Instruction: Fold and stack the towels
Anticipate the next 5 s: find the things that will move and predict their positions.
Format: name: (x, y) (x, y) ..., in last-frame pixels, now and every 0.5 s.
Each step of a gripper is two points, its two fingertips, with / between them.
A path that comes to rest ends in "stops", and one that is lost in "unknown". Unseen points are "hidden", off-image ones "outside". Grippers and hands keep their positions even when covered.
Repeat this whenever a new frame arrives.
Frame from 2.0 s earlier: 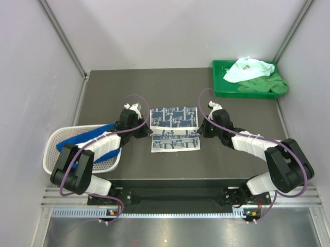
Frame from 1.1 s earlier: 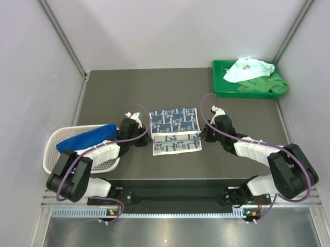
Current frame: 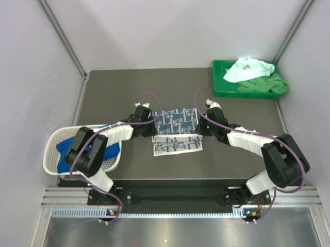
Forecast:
robot's left gripper: (155, 134)/(157, 133) (156, 135)/(158, 135) (155, 137)/(157, 137) (155, 144)/(158, 143) (152, 146)/(158, 145) (153, 153)/(159, 151) (156, 152)/(159, 151) (158, 152)/(159, 152) (158, 152)/(159, 152) (158, 151)/(159, 151) (159, 116)/(160, 116)
robot's right gripper: (196, 130)/(200, 130) (200, 136)/(203, 136) (200, 138)/(203, 138) (199, 138)/(203, 139) (201, 139)/(206, 139) (201, 140)/(206, 140) (201, 142)/(206, 142) (201, 142)/(206, 142) (200, 144)/(205, 144) (203, 145)/(203, 145) (200, 118)/(200, 118)

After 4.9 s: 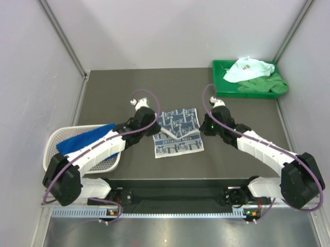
blue and white patterned towel: (177, 133) (176, 126) (175, 124) (177, 130) (177, 131) (177, 132) (177, 133) (177, 134) (177, 135) (175, 138) (175, 139)
robot's left gripper: (158, 127)/(159, 127) (150, 88)/(151, 88) (149, 96)/(150, 95) (151, 108)/(152, 108) (152, 114)/(153, 114) (153, 125)/(154, 125) (154, 142)/(155, 142) (155, 151)/(156, 150) (154, 155)/(155, 155) (152, 158)/(153, 157) (146, 153)/(152, 152)
robot's right gripper: (201, 128)/(201, 128) (198, 86)/(198, 86) (199, 97)/(199, 97) (203, 109)/(203, 109) (206, 114)/(206, 114) (206, 126)/(206, 126) (205, 140)/(205, 140) (204, 146)/(204, 146) (203, 151)/(203, 151) (201, 154)/(201, 154) (202, 151)/(207, 151)

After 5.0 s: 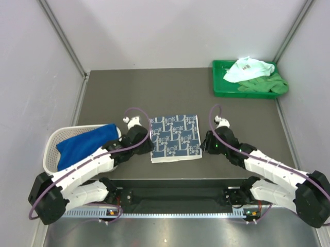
robot's left gripper: (148, 147)/(153, 146) (156, 118)/(160, 117) (156, 117)/(159, 116) (155, 115)/(158, 114) (151, 109)/(156, 108) (162, 120)/(165, 119) (154, 119)/(157, 118) (153, 119)/(157, 118) (148, 116)/(154, 114) (147, 120)/(153, 118) (148, 119)/(153, 118)
robot's right gripper: (201, 146)/(206, 146) (178, 116)/(178, 116) (177, 118)/(177, 118) (189, 116)/(189, 116) (188, 116)/(189, 117) (183, 117)/(184, 117) (184, 117)/(185, 117) (197, 112)/(198, 113) (197, 114)/(200, 115) (195, 117)/(199, 117) (194, 116)/(197, 116)

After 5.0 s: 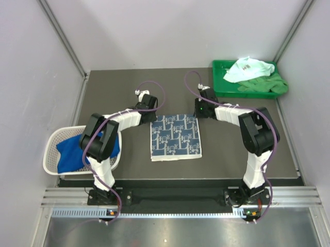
blue and white patterned towel: (176, 137) (175, 136) (173, 134) (172, 137) (172, 142) (172, 143) stops
robot's left gripper: (148, 119)/(153, 118) (151, 117)/(152, 117) (151, 113)/(151, 113) (149, 115)/(149, 115) (146, 130)/(146, 130) (146, 137)/(146, 137) (148, 140)/(148, 140) (144, 144)/(147, 143) (148, 140)/(151, 139) (149, 151)/(150, 151) (148, 151)/(150, 151)
robot's right gripper: (194, 116)/(197, 116) (195, 115)/(195, 115) (196, 113)/(196, 113) (197, 115)/(197, 115) (196, 130)/(196, 130) (197, 135)/(197, 135) (198, 140)/(198, 140) (199, 144)/(202, 144) (197, 143)/(201, 143) (190, 152)/(193, 153) (196, 153)/(199, 153)

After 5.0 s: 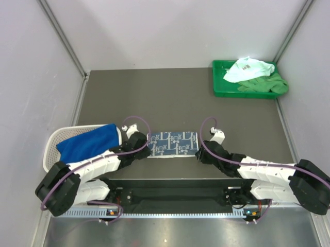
blue and white patterned towel: (172, 145) (172, 145) (172, 145) (172, 144) (171, 144) (162, 145) (125, 128) (111, 125) (106, 127) (103, 129) (101, 128)
robot's left gripper: (148, 151)/(150, 151) (146, 130)/(151, 129) (138, 124)/(144, 124) (125, 125)/(131, 125) (123, 125)/(129, 124) (119, 123)/(125, 122) (115, 120)/(120, 119) (100, 114)/(105, 114) stops
robot's right gripper: (196, 154)/(200, 154) (174, 140)/(179, 140) (147, 142)/(157, 140) (148, 146)/(159, 143) (154, 144)/(155, 144) (148, 145)/(149, 145) (115, 118)/(116, 118) (98, 120)/(99, 120) (94, 123)/(95, 122) (93, 126)/(94, 125) (91, 124)/(92, 124)

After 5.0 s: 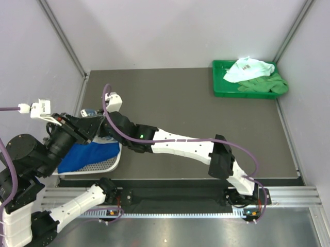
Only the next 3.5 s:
blue and white patterned towel: (102, 128) (99, 129) (95, 137) (95, 143) (92, 145) (90, 147) stops
robot's left gripper: (98, 115)/(103, 115) (98, 115)/(103, 115) (99, 115)/(104, 115) (103, 116)/(108, 115) (110, 112)/(115, 111) (110, 111)/(116, 111) (110, 107)/(116, 106) (125, 106)/(131, 105)
robot's right gripper: (91, 124)/(92, 124) (86, 125)/(87, 125) (81, 136)/(81, 136) (81, 141)/(84, 140) (78, 144)/(89, 140) (73, 145)/(83, 141) (87, 145)/(98, 141) (154, 108)/(168, 105)

